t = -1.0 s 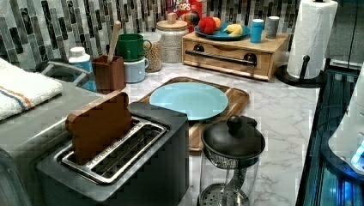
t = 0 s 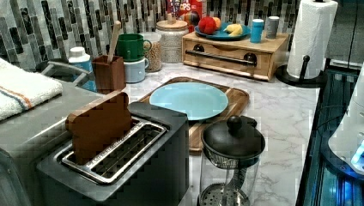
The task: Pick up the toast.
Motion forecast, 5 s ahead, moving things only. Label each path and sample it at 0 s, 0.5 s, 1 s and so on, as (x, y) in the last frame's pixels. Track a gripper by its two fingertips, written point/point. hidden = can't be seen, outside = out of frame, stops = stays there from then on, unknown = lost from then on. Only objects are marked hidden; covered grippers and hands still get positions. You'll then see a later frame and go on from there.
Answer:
black gripper with blue fingers: (172, 13)/(175, 13) (167, 24)/(172, 24) (152, 33)/(175, 32) (137, 44)/(174, 43) (122, 53)/(165, 56) (105, 62)/(149, 70) (98, 76)/(142, 84) (82, 90)/(117, 103) (81, 104)/(90, 107) (83, 105)/(92, 109) (85, 106)/(93, 110)

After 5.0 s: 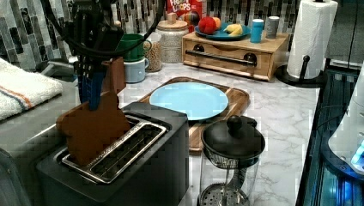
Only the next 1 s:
brown toast slice: (96, 131) (101, 118) (105, 89)
black gripper with blue fingers: (85, 106)/(93, 110) (95, 88)/(104, 92) (101, 59)/(110, 61)

